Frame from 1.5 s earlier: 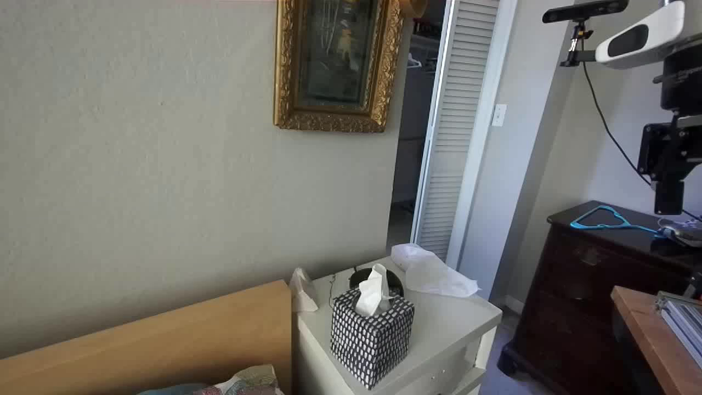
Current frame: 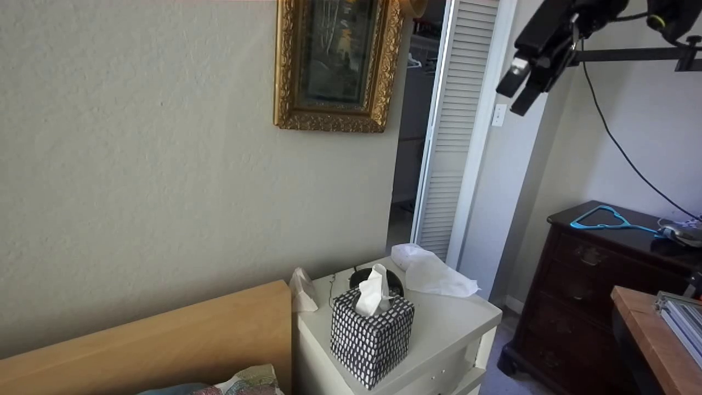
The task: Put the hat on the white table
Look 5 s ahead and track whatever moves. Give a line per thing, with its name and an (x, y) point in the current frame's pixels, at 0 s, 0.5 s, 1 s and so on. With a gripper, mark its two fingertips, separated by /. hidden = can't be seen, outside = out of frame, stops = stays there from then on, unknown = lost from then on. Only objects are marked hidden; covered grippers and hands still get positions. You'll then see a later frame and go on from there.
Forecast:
tan straw hat: (414, 4) (414, 4) (414, 4) (414, 4) (414, 4) (414, 4) (414, 4) (414, 4) hidden hidden (492, 21)
gripper: (516, 113)/(504, 95) (478, 21)/outside outside outside outside outside outside outside outside outside outside

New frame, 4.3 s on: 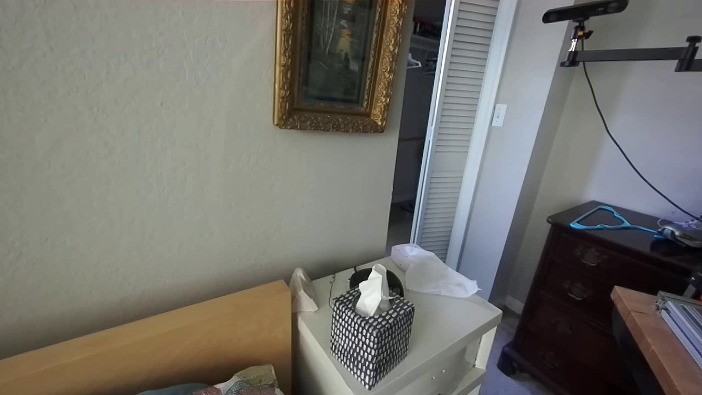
tan straw hat: hidden (493, 7) (490, 41) (484, 85) (468, 157) (459, 215) (450, 245) (439, 268) (424, 284) (420, 290) (419, 290)
gripper: outside outside outside (502, 52)/(500, 51) (474, 129)/(472, 129) (462, 183)/(459, 184) (449, 224)/(447, 225) (435, 235)/(433, 237) (420, 255)/(418, 256) (417, 262)/(415, 264) (425, 237)/(411, 253)

